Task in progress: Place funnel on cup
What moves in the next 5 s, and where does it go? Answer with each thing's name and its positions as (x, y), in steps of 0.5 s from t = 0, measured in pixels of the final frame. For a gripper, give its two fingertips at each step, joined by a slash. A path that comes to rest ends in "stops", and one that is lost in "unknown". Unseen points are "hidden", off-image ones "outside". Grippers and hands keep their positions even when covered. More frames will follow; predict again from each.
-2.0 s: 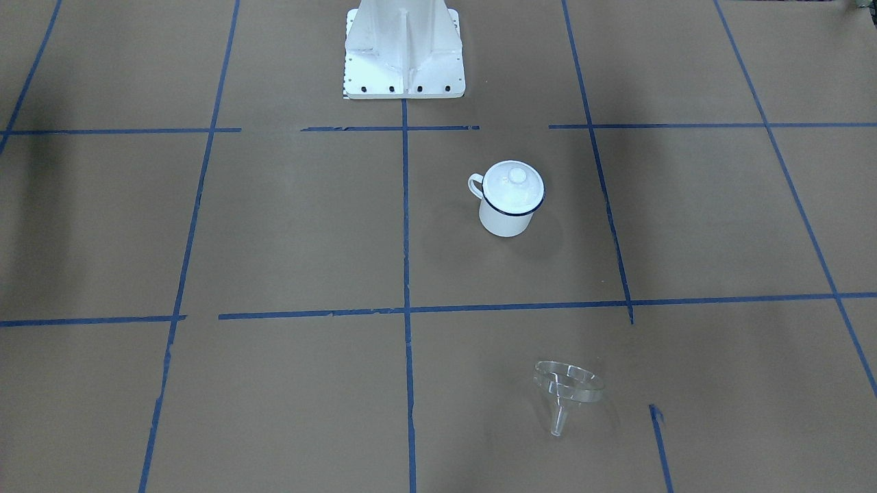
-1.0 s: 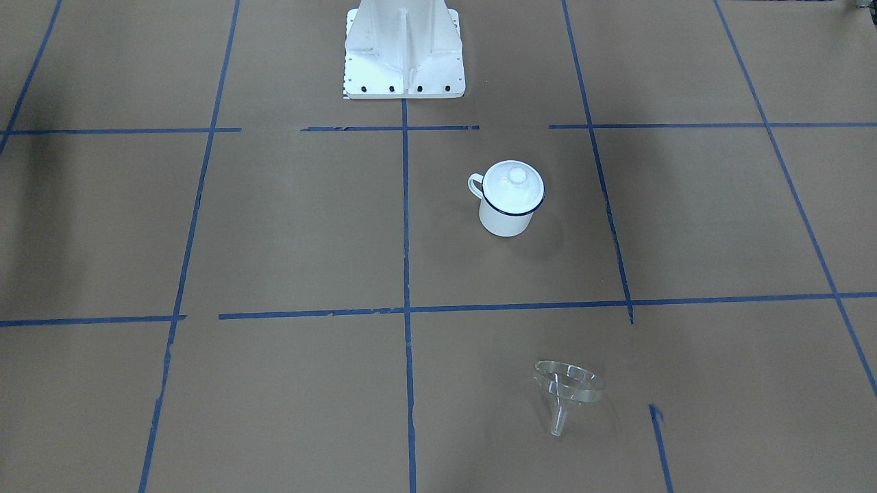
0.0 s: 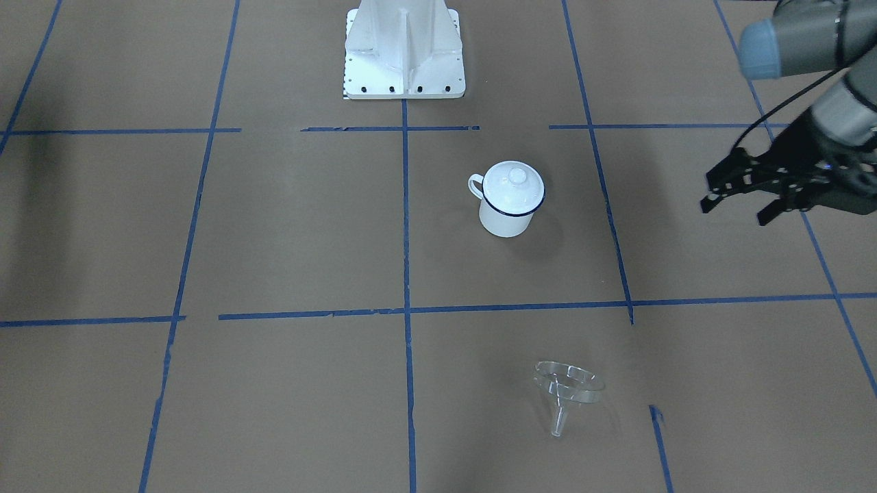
white round lid with knob: (513, 185) (513, 185) (513, 185) (513, 185) (513, 185) (513, 185) (513, 185) (519, 176) (529, 168) (580, 165) (590, 171)
robot's left gripper: (754, 223)/(701, 211) (603, 200)/(555, 200) (549, 182)/(502, 188) (540, 179)/(494, 184) (541, 177)/(496, 183) (537, 176)/(492, 182) (533, 178)/(493, 183) (525, 175)/(506, 177) (542, 159)/(521, 159) (602, 149)/(583, 146) (600, 176)/(582, 175)

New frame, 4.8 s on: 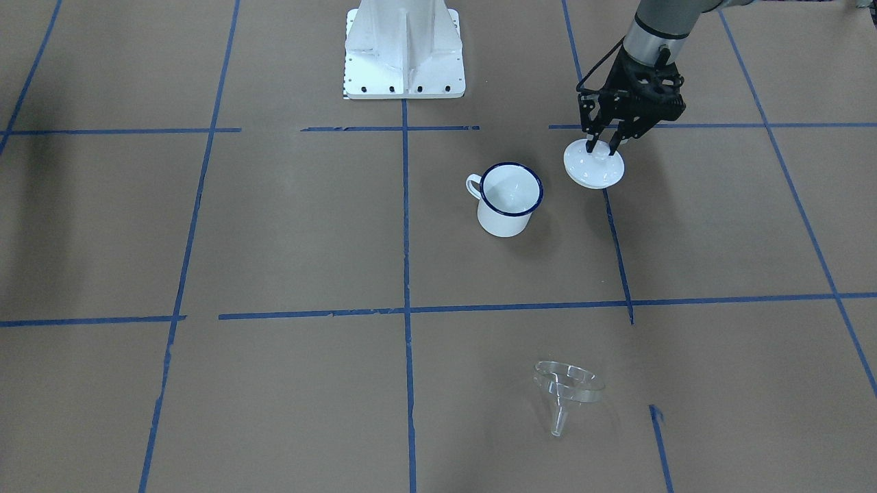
white round lid with knob: (593, 164) (585, 178) (578, 190) stops
clear funnel: (566, 390) (566, 390) (566, 390) (566, 390) (566, 390) (566, 390) (566, 390) (566, 390) (566, 390) (563, 355) (557, 294)
robot's left gripper: (606, 164)/(588, 163) (592, 183)/(575, 181) (590, 186)/(573, 185) (597, 185)/(567, 183) (601, 189)/(558, 192) (583, 253)/(557, 269) (572, 348)/(568, 374) (582, 382)/(582, 408) (580, 395)/(580, 407) (574, 402)/(574, 403) (538, 358)/(538, 359)

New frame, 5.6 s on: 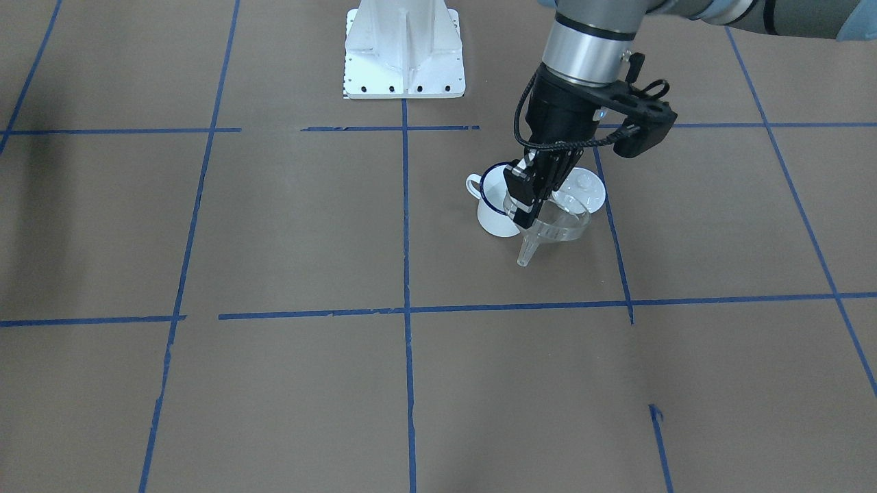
clear funnel: (551, 222) (536, 205) (521, 188) (516, 186) stops
robot's left gripper: (525, 232)/(523, 233) (521, 181)/(519, 182) (493, 184)/(490, 185) (491, 201)/(488, 202) (486, 196)/(484, 197) (493, 192)/(473, 197) (555, 184)/(504, 186) (716, 208)/(661, 196) outside/(858, 161) outside outside

